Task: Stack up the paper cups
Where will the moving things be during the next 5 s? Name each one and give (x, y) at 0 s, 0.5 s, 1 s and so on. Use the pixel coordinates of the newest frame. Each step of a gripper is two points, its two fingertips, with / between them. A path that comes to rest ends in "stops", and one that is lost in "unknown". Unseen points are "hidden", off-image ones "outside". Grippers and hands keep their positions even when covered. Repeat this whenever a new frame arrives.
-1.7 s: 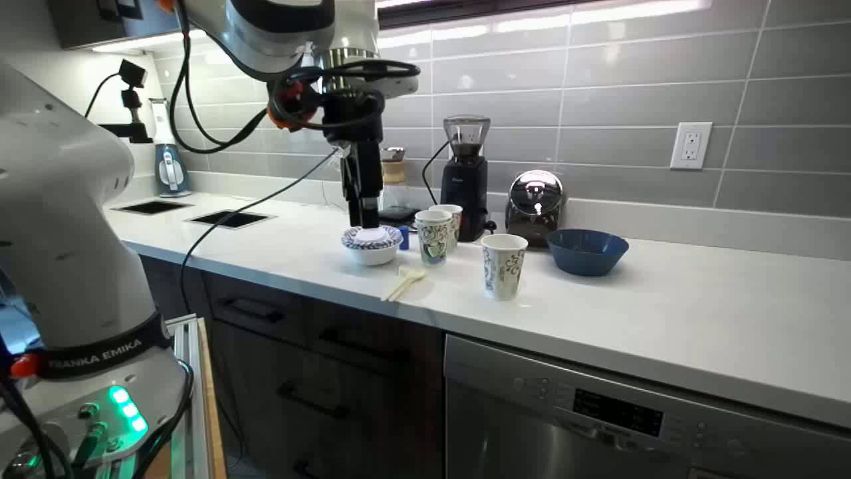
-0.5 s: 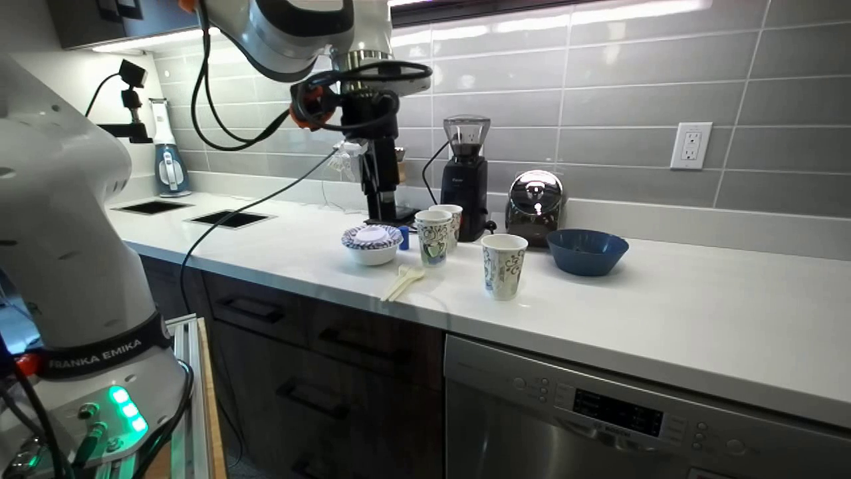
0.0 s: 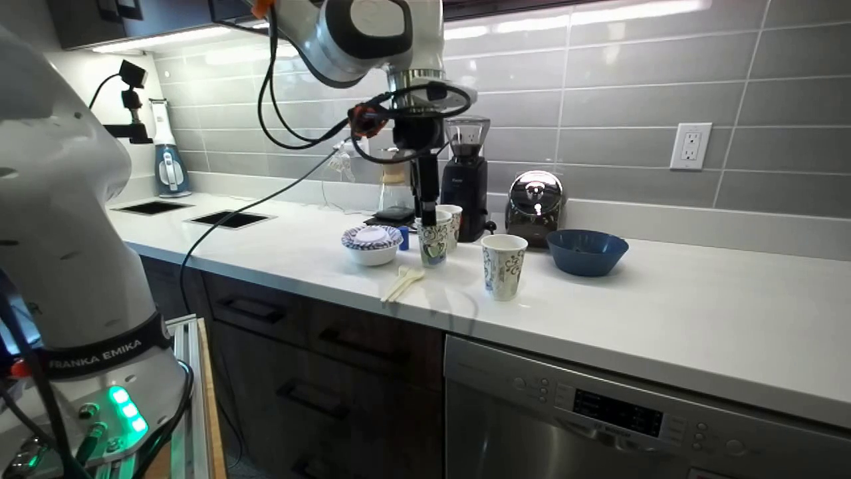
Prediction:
patterned paper cup: (503, 266) (503, 266) (503, 266) (503, 266) (490, 244) (464, 202) (439, 174) (427, 183) (429, 191) stops
gripper: (431, 225)/(424, 217) (485, 237)/(480, 219) (502, 261)/(501, 239) (503, 271)/(504, 260) (498, 255)/(498, 254) (473, 202)/(472, 201) (440, 163)/(440, 163) (431, 177)/(431, 176) (434, 185)/(433, 184) stops

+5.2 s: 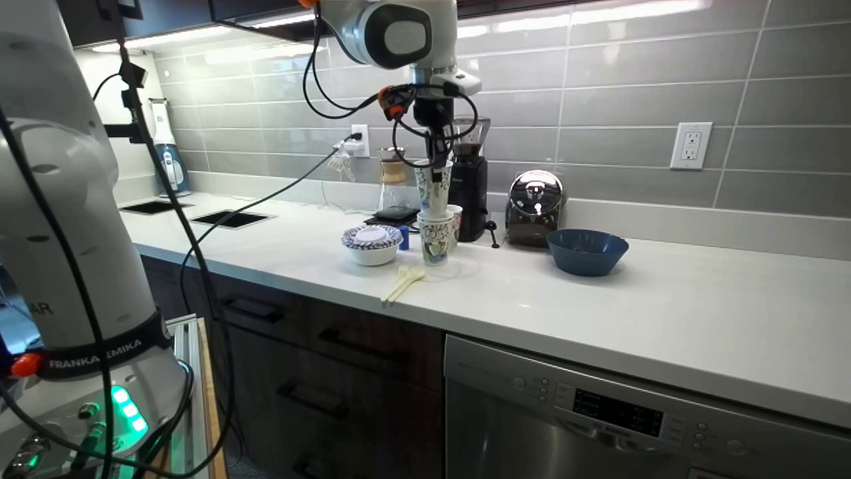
patterned paper cup: (433, 190) (437, 190) (437, 204) (436, 219) (435, 232) stops
patterned paper cup: (445, 228) (445, 228) (445, 228) (445, 228) (445, 228) (445, 228) (445, 228) (448, 225) (449, 203) (450, 180) (443, 173)
gripper: (437, 182)/(437, 181) (441, 183)/(440, 182) (442, 194)/(440, 189) (455, 179)/(438, 171) (461, 194)/(437, 187) (467, 208)/(444, 202) (464, 220)/(454, 217) (459, 216)/(458, 216) (472, 183)/(471, 182) (473, 158)/(472, 157) (453, 162)/(452, 162)

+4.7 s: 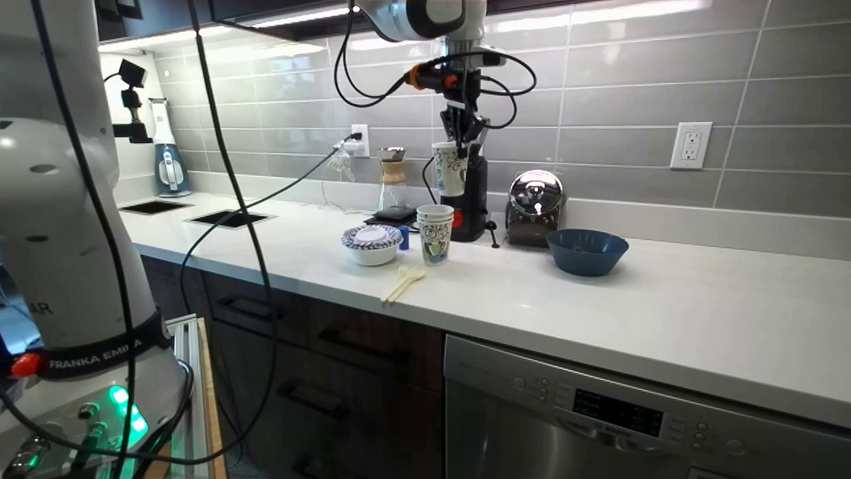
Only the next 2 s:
patterned paper cup: (451, 169) (437, 177) (428, 183) (432, 193) (435, 214)
gripper: (463, 158)/(462, 158) (446, 166)/(445, 165) (439, 174)/(439, 173) (444, 173)/(444, 173) (447, 168)/(435, 164)

